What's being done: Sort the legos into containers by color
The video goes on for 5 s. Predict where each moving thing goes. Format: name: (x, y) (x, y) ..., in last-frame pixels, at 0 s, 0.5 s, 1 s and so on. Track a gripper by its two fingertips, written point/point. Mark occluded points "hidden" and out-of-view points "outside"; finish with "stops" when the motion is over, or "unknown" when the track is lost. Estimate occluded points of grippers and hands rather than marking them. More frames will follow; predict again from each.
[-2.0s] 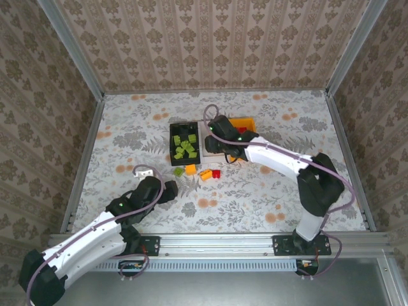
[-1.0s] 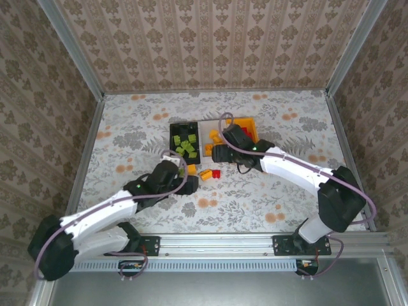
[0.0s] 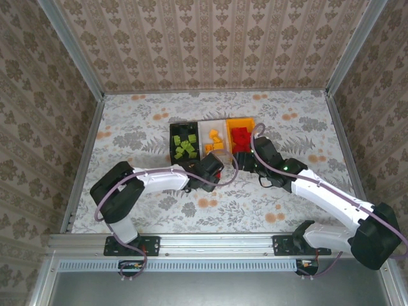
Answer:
robot's left gripper: (200, 173)/(212, 181) (204, 176)/(209, 181) (206, 167)/(211, 170) (209, 138)/(216, 140) (202, 133)/(220, 135) (169, 161)/(191, 163) (153, 183)/(174, 180) (152, 185)/(173, 182) (153, 186)/(174, 182) (153, 184)/(175, 181) (161, 173)/(177, 172)
robot's right gripper: (237, 158)/(255, 159) (239, 156)/(257, 158) (241, 155)/(259, 157) (243, 158)/(261, 160) (232, 167)/(251, 168) (213, 172)/(229, 170) (214, 172)/(221, 171) (227, 143)/(234, 143) (232, 132)/(244, 133) (223, 141)/(240, 142) (225, 148)/(242, 148)

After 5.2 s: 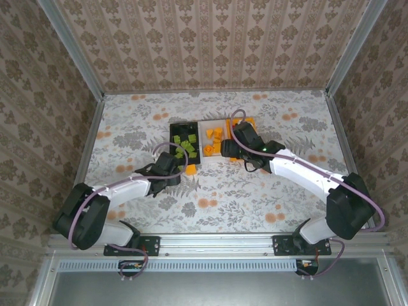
green lego: (178, 171) hidden hidden hidden hidden hidden hidden (184, 147) stops
robot's left gripper: (159, 176)/(174, 174) (152, 178)/(172, 175) (165, 171)/(181, 169) (168, 171)/(175, 170) (173, 157)/(179, 156) (174, 137)/(184, 136) (164, 127)/(187, 124) (148, 165)/(171, 161) (145, 166)/(167, 160) (144, 169)/(167, 163) (149, 180)/(170, 174)
robot's right gripper: (226, 146)/(243, 147) (225, 146)/(242, 146) (226, 146)/(243, 146) (227, 145)/(244, 146) (229, 145)/(246, 147) (229, 148)/(246, 149) (208, 163)/(226, 161) (185, 176)/(203, 171) (185, 172)/(197, 169) (198, 179)/(206, 176) (218, 153)/(227, 152)

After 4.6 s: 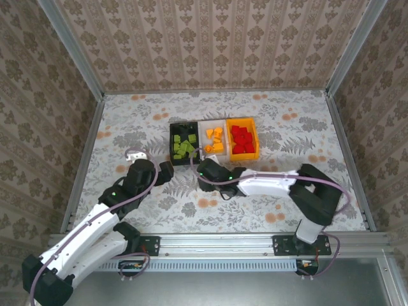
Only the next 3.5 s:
robot's left gripper: (145, 171)/(167, 165) (149, 180)/(170, 174) (151, 179)/(171, 173) (143, 161)/(166, 155) (112, 145)/(135, 141) (118, 148)/(140, 146) stops
robot's right gripper: (203, 180)/(211, 177) (216, 144)/(225, 144) (209, 139)/(226, 138) (226, 136)/(250, 137) (250, 140)/(274, 144) (287, 137)/(310, 145) (277, 142)/(300, 145) (276, 140)/(298, 142)

